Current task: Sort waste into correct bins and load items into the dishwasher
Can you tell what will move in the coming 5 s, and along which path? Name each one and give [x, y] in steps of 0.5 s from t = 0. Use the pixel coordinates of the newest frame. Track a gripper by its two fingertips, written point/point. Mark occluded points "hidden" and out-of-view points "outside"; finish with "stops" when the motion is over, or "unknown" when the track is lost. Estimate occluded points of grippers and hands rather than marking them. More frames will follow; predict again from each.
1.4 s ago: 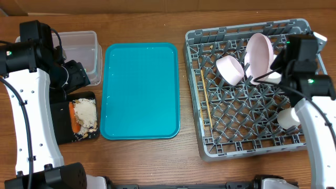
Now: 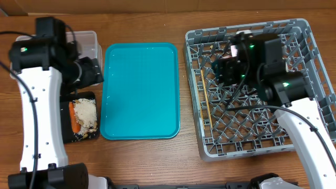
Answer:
robot's left gripper: [80, 87]/[102, 79] [92, 91]/[120, 84] [78, 106]/[110, 99] [82, 135]/[109, 121] [82, 136]/[108, 121] [82, 136]/[108, 121] [83, 136]/[108, 121] [83, 136]/[109, 121] [83, 136]/[108, 121] [82, 139]/[108, 124] [85, 113]/[112, 107]
robot's right gripper: [213, 66]/[233, 62] [207, 79]/[233, 75] [226, 83]/[254, 83] [237, 112]/[265, 113] [237, 111]/[265, 113] [247, 111]/[277, 113] [244, 106]/[271, 105] [239, 108]/[267, 106] stops

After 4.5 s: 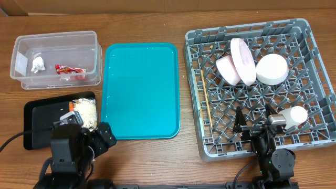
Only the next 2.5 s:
robot's left gripper: [82, 139]/[108, 124] [85, 113]/[112, 107] [93, 112]/[120, 110] stops

